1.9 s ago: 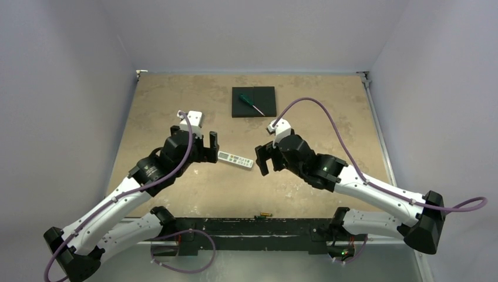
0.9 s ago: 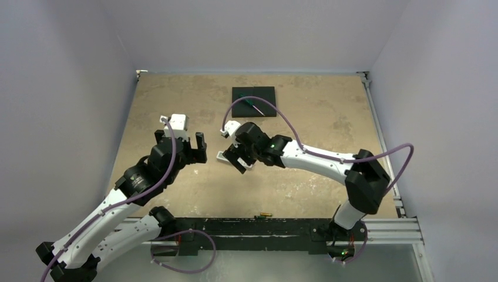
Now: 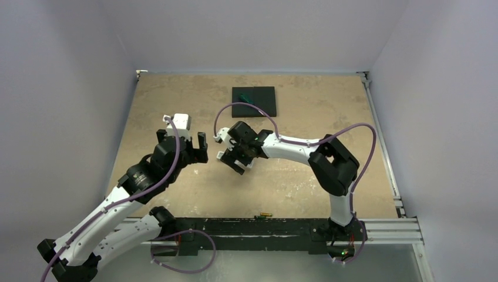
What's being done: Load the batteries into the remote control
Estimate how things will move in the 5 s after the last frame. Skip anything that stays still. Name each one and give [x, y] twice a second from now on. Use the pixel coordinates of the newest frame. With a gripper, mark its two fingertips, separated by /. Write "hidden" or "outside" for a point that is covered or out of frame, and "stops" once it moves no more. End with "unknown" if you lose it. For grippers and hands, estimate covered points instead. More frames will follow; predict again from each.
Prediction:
white remote control: [236, 160] [236, 160] [236, 160] [239, 161] [242, 163] [243, 169] [242, 175] [242, 180] [241, 184] stops
robot's left gripper: [182, 142]/[206, 144] [182, 142]/[206, 144] [182, 143]/[206, 144] [182, 143]/[207, 144] [193, 147]/[216, 150] [218, 164]/[235, 165] [228, 172]/[238, 172] [232, 179]/[236, 179] [234, 182]/[236, 182] stops
robot's right gripper: [236, 169]/[246, 153] [237, 168]/[246, 154] [240, 165]/[244, 159] [245, 168]/[250, 161] [248, 172]/[253, 165] [248, 185]/[253, 177] [249, 194]/[254, 184] [249, 194]/[254, 184] [249, 197]/[254, 187] [251, 198]/[255, 188] [250, 199]/[261, 181]

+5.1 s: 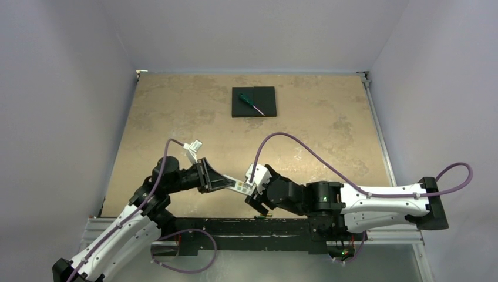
white remote control: [238, 185] [241, 185] [240, 185] [239, 186] [239, 186] [240, 185] [245, 182] [249, 177] [249, 173] [249, 179] [246, 190]
robot's left gripper: [231, 183]/[232, 182] [227, 182]/[228, 180] [226, 183]/[227, 181] [226, 184]/[227, 183] [226, 185]/[227, 183] [226, 184]/[226, 182] [224, 188]/[227, 180] [221, 187]/[226, 181] [221, 181]/[230, 180] stops
robot's right gripper: [250, 200]/[261, 181] [246, 210]/[256, 190] [244, 199]/[254, 183] [237, 198]/[246, 184] [239, 190]/[245, 181] [241, 188]/[242, 185] [246, 187]/[248, 183] [251, 181]/[254, 177] [253, 181]/[256, 177] [254, 180]/[256, 176] [248, 195]/[248, 192]

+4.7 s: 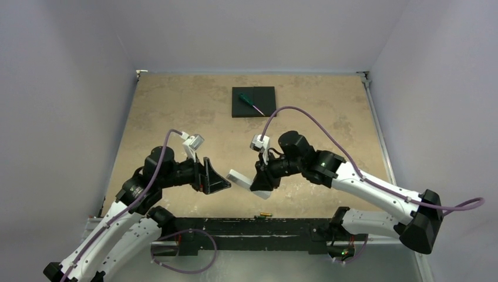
white remote control: [249, 184] [244, 195] [243, 195] [242, 194] [240, 191] [236, 185] [233, 180] [233, 179] stops
white battery cover: [261, 191] [257, 201] [255, 201] [254, 200] [252, 196] [249, 187] [246, 180] [245, 178] stops
robot's left gripper: [221, 178]/[230, 184] [224, 184]/[230, 191] [227, 188]/[228, 192] [228, 190]/[229, 192] [227, 187]/[228, 189] [223, 182]/[224, 183] [220, 180]/[222, 180] stops
robot's right gripper: [251, 187]/[252, 184] [246, 197]/[246, 194] [243, 195]/[242, 193] [243, 196]/[243, 194] [245, 189]/[246, 181] [256, 178]/[264, 170] [257, 177]/[265, 171] [249, 177]/[256, 174] [245, 177]/[251, 174] [247, 175]/[250, 173] [250, 173]/[252, 172]

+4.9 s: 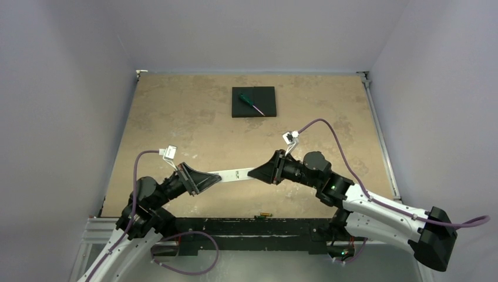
white remote control: [232, 175] [234, 177] [235, 179] [235, 178] [235, 177] [235, 176] [232, 180] [229, 184] stops
white battery cover: [247, 174] [249, 176] [251, 178] [254, 178] [257, 177] [259, 176] hidden hidden hidden hidden [299, 162]
robot's right gripper: [250, 173]/[252, 172] [253, 176]/[255, 175] [254, 177]/[256, 176] [256, 178]/[259, 177] [259, 179]/[259, 179] [264, 178]/[265, 178] [279, 171]/[280, 171] [289, 162]/[290, 162] [297, 158]/[297, 159] [302, 161]/[303, 161] [299, 164]/[299, 164]

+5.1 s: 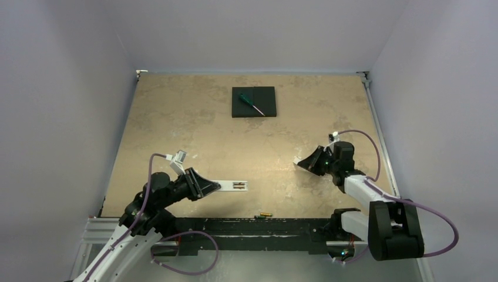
white remote control: [228, 185] [228, 185] [228, 185] [229, 187] [230, 189] [234, 192] [239, 195] [243, 193] [248, 189] [251, 182] [252, 178]
robot's left gripper: [218, 186]/[220, 185] [218, 186]/[219, 185] [218, 186]/[219, 186] [218, 186]/[219, 186] [220, 189]/[221, 189] [224, 191]/[225, 190] [230, 195]/[231, 194] [232, 193]/[234, 192] [236, 189]/[238, 188] [240, 181]/[242, 180] [242, 177]/[244, 176]
robot's right gripper: [299, 163]/[299, 164] [296, 162]/[300, 165] [299, 161]/[304, 165] [304, 156]/[311, 160] [295, 160]/[302, 161] [278, 167]/[285, 166] [274, 179]/[281, 177] [268, 194]/[276, 190] [268, 198]/[277, 193] stops

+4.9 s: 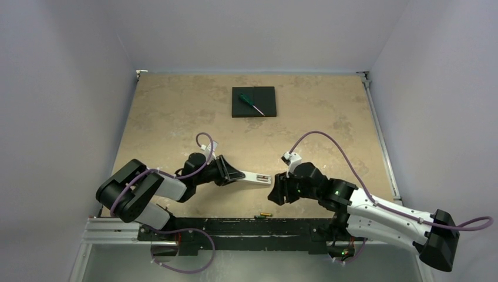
robot's left gripper: [242, 177]/[244, 176] [238, 180]/[243, 177] [234, 180]/[242, 177] [226, 182]/[235, 179] [220, 181]/[230, 179] [214, 180]/[223, 177] stops
robot's right gripper: [268, 197]/[277, 193] [267, 206]/[276, 201] [261, 212]/[271, 205] [258, 217]/[266, 209] [253, 215]/[259, 208] [254, 219]/[260, 211] [253, 220]/[258, 212] [253, 219]/[255, 215] [253, 216]/[255, 214] [256, 206]/[258, 205] [267, 200]/[269, 200]

